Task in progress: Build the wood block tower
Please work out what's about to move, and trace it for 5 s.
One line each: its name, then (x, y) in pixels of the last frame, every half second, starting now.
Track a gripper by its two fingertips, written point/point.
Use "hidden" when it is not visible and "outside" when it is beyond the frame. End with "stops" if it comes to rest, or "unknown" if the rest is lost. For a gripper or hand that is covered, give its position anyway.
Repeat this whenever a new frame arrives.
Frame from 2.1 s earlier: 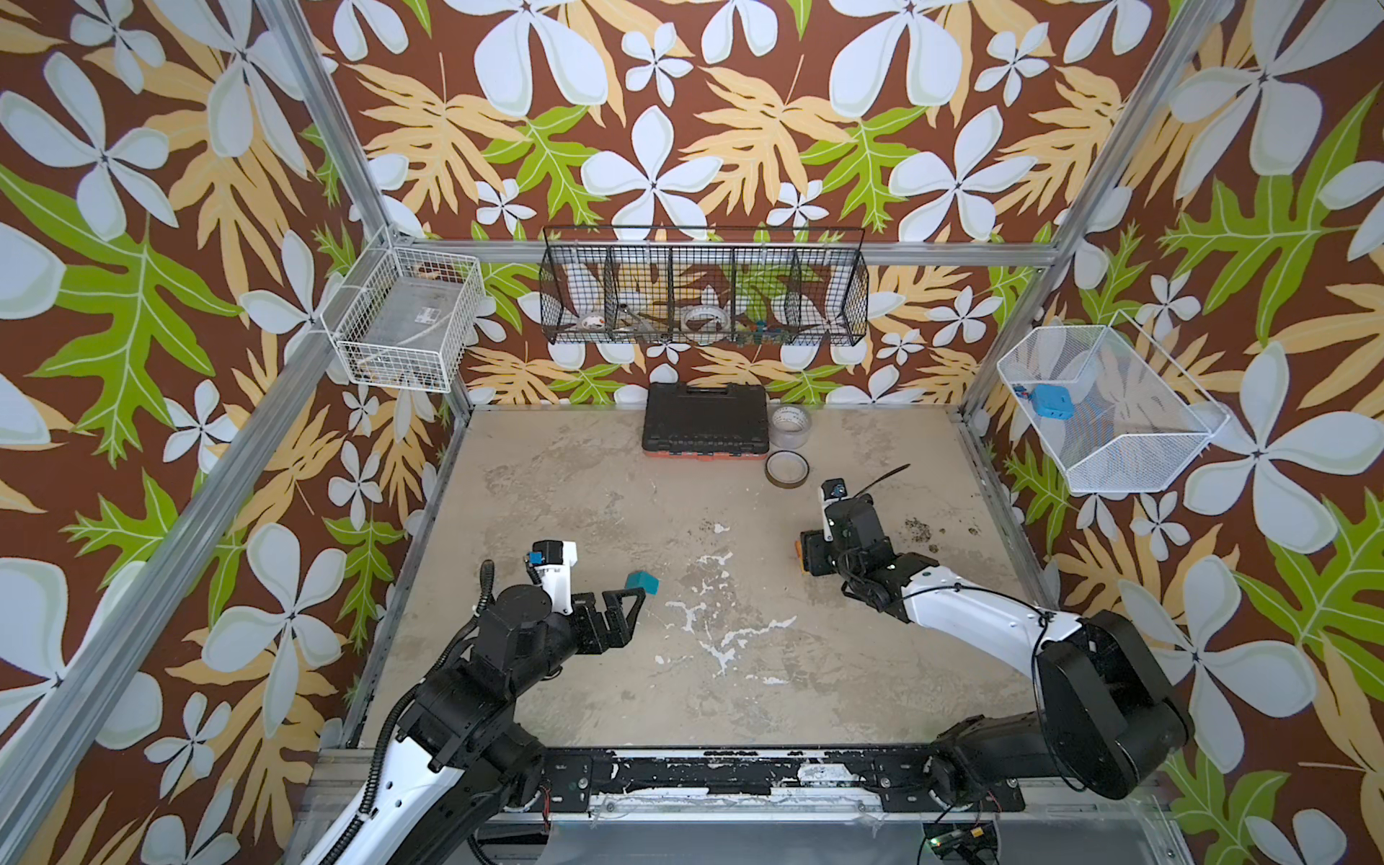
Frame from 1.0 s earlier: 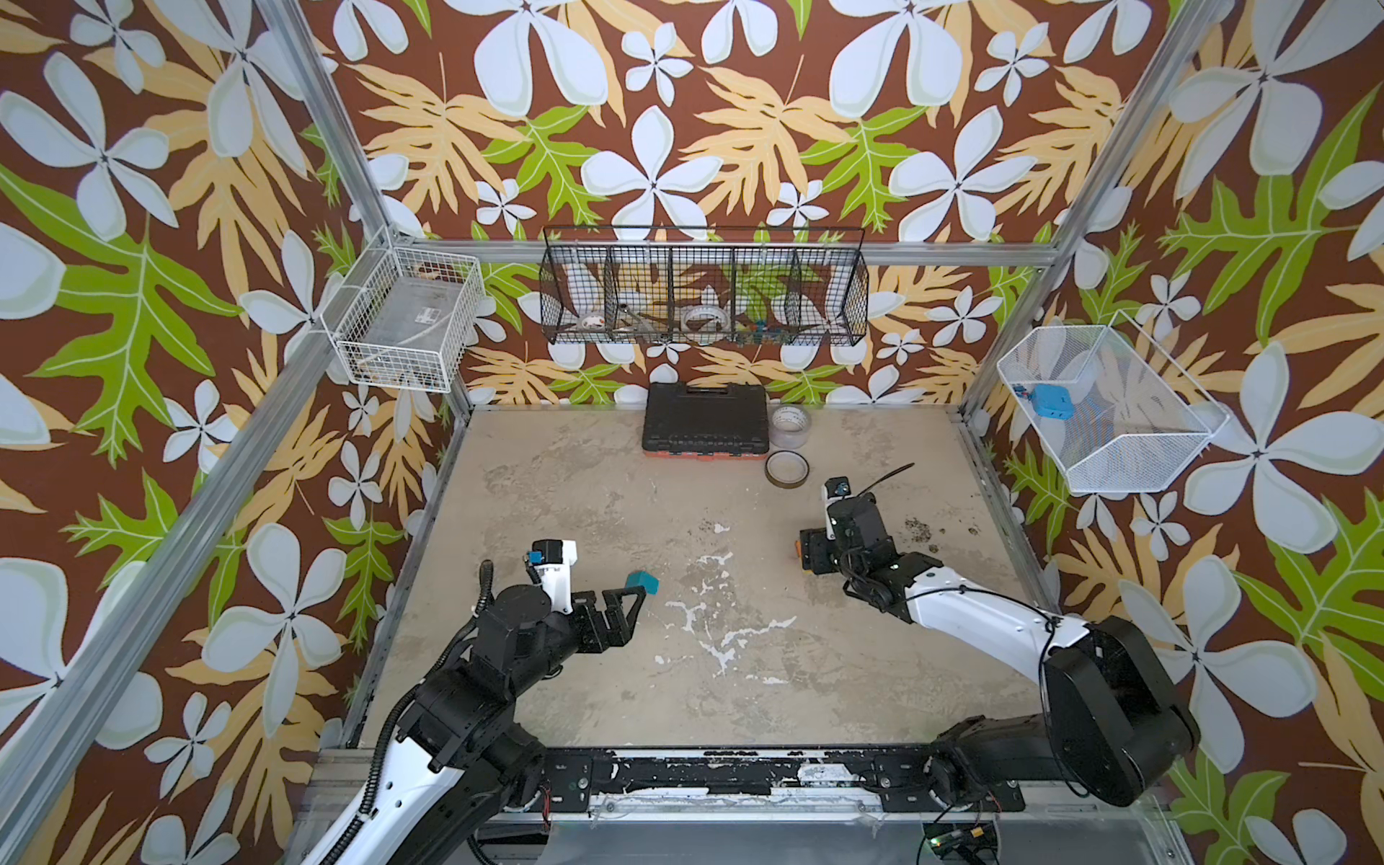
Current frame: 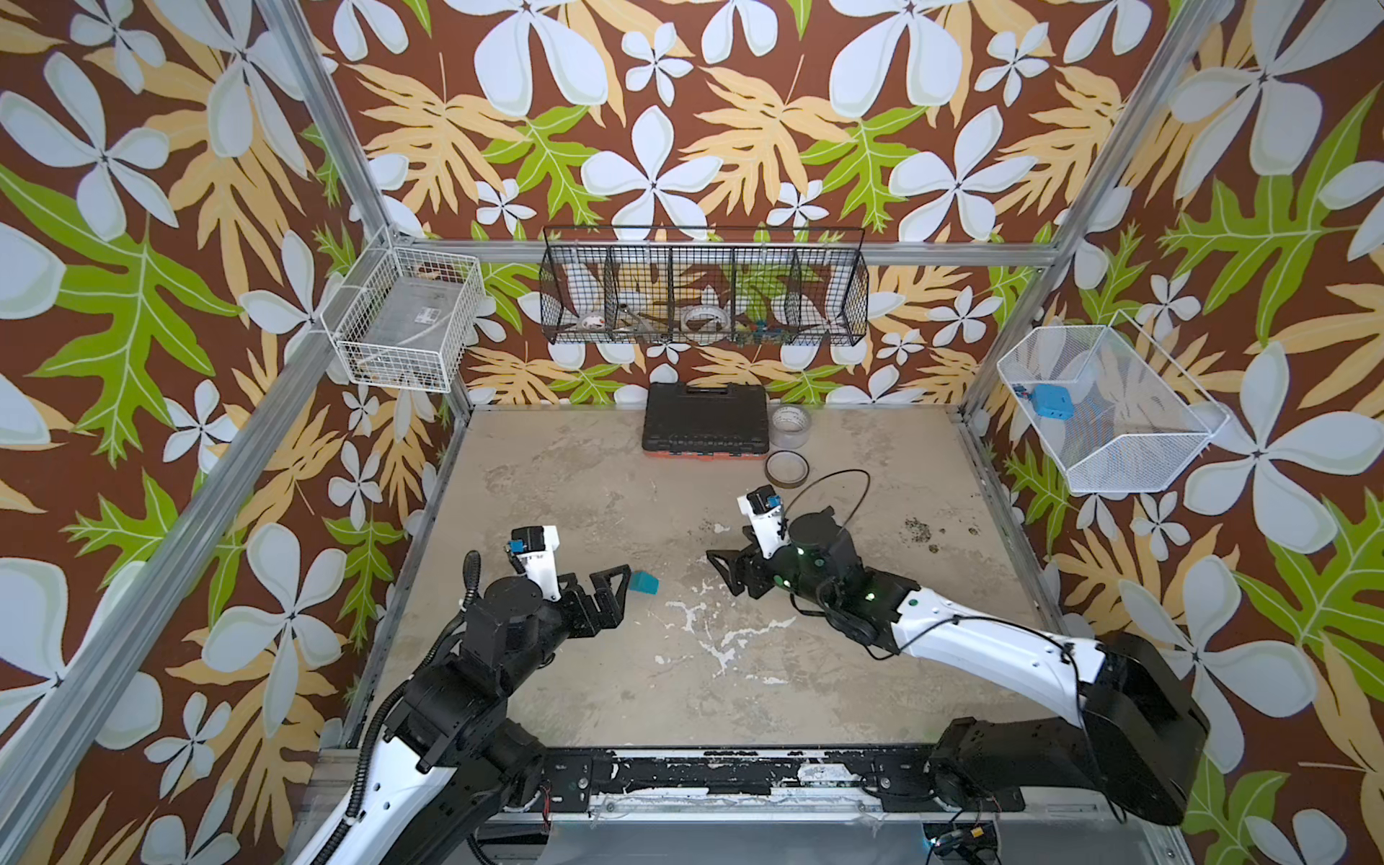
teal wooden block: (642, 584) (642, 584) (642, 584) (642, 584) hidden hidden hidden hidden hidden (685, 510) (748, 512)
robot's left gripper: (578, 577)/(629, 570) (602, 571)/(652, 560) (614, 596)/(662, 585) (637, 554)/(688, 551) (639, 557)/(689, 558) (638, 582)/(687, 584) (656, 592)/(687, 595) (660, 592)/(677, 594) (664, 578)/(681, 580) (677, 511)/(695, 517) (742, 506)/(756, 521)
robot's right gripper: (708, 553)/(742, 532) (852, 541)/(904, 539) (859, 546)/(912, 551) (856, 547)/(906, 550) (857, 548)/(907, 551) (855, 548)/(905, 551) (856, 548)/(905, 551) (855, 548)/(905, 551) (855, 548)/(905, 551) (866, 544)/(918, 552) (880, 537)/(925, 551)

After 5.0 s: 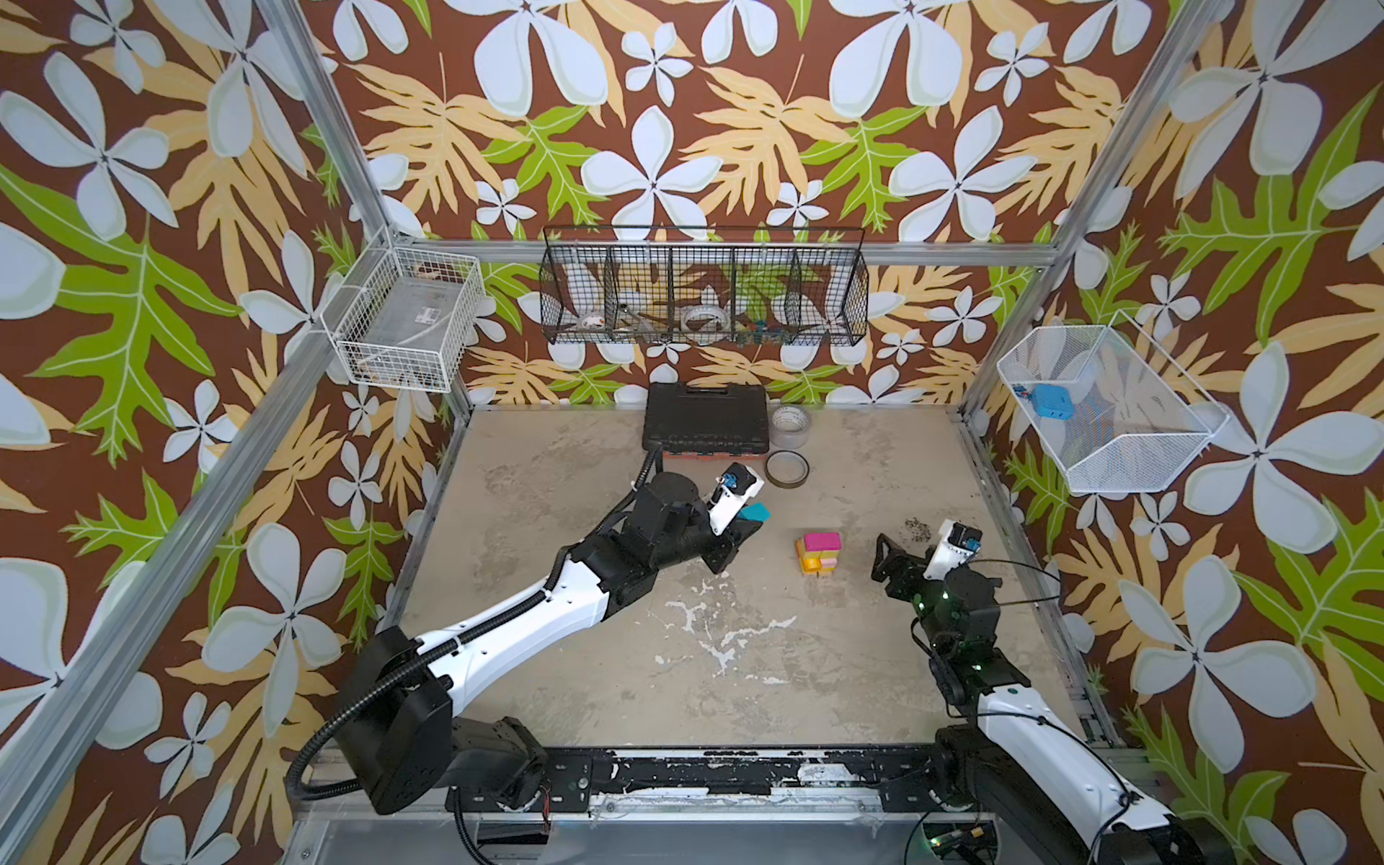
teal wooden block: (752, 513) (789, 525) (820, 532) hidden hidden hidden hidden hidden hidden (824, 541) (824, 541)
robot's left gripper: (746, 508)/(759, 523) (786, 518)/(793, 534) (817, 525)/(823, 542) (830, 525)/(836, 541) (829, 528)/(836, 543) (831, 531)/(837, 546) (832, 531)/(838, 546) (829, 531)/(836, 550) (826, 535)/(833, 552) (824, 531)/(834, 557) (820, 516)/(838, 565)

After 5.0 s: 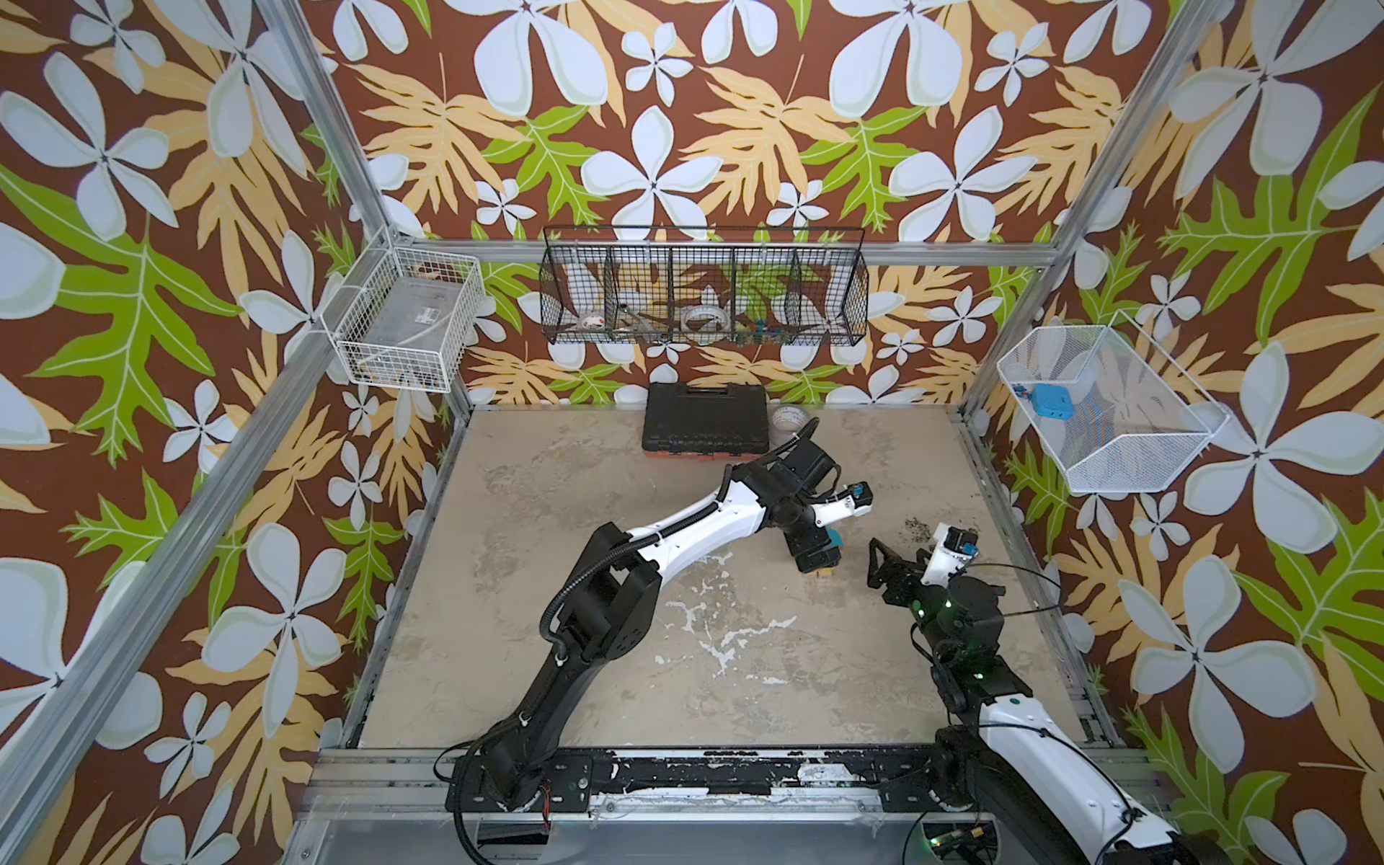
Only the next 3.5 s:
robot's left gripper: (820, 516)/(838, 565) (738, 518)/(772, 576) (520, 547)/(583, 541) (537, 534)/(594, 534) (515, 534)/(570, 527) stops
robot's right gripper: (872, 541)/(916, 552) (887, 539)/(936, 556) (913, 520)/(963, 543) (887, 540)/(945, 548) (887, 526)/(944, 533) stops

